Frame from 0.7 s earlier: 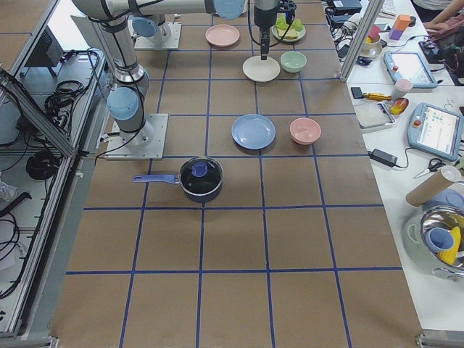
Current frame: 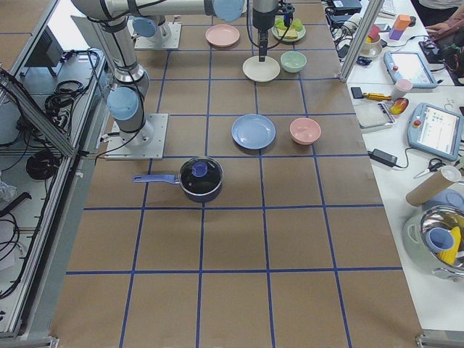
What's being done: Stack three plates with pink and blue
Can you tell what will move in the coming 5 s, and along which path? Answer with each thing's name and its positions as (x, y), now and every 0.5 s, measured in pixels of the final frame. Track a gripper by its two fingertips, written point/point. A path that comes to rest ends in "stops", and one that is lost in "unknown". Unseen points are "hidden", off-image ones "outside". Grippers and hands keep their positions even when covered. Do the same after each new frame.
pink plate: (223, 35) (223, 35) (223, 35) (223, 35) (229, 34) (234, 33) (241, 33) (254, 45) (265, 55) (264, 59) (263, 62)
blue plate: (253, 131) (253, 131) (253, 131) (253, 131) (253, 132) (254, 133) (254, 134) (261, 130) (266, 126) (267, 124) (266, 118)
left gripper: outside outside outside (228, 45)/(228, 42) (233, 43)/(233, 41) (237, 42)/(237, 40) (242, 41)/(242, 39) (256, 54)/(256, 52) (268, 65)/(268, 63) (267, 67)/(267, 65) (267, 50)/(267, 48)
right gripper: (262, 62)/(262, 59) (261, 91)/(261, 88) (260, 121)/(260, 117) (259, 150)/(259, 146) (260, 152)/(260, 148) (261, 154)/(261, 150) (263, 155)/(263, 152) (268, 151)/(268, 149) (272, 147)/(272, 145) (273, 145)/(273, 142) (271, 138)/(271, 136)

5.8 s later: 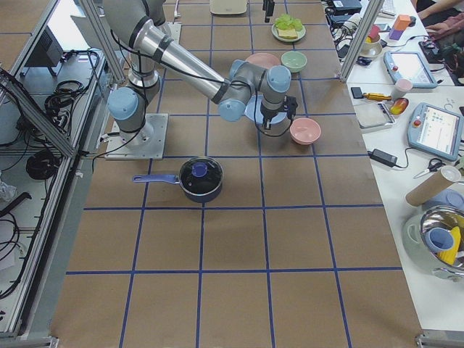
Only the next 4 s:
blue plate: (265, 109) (266, 89) (267, 70) (266, 64) (264, 63) (262, 66) stops
right gripper: (267, 128)/(267, 126) (263, 105)/(263, 103) (260, 81)/(260, 79) (259, 74)/(259, 72) (259, 74)/(259, 72) (260, 77)/(260, 74) (261, 75)/(261, 72) (262, 71)/(262, 68) (263, 68)/(263, 65)

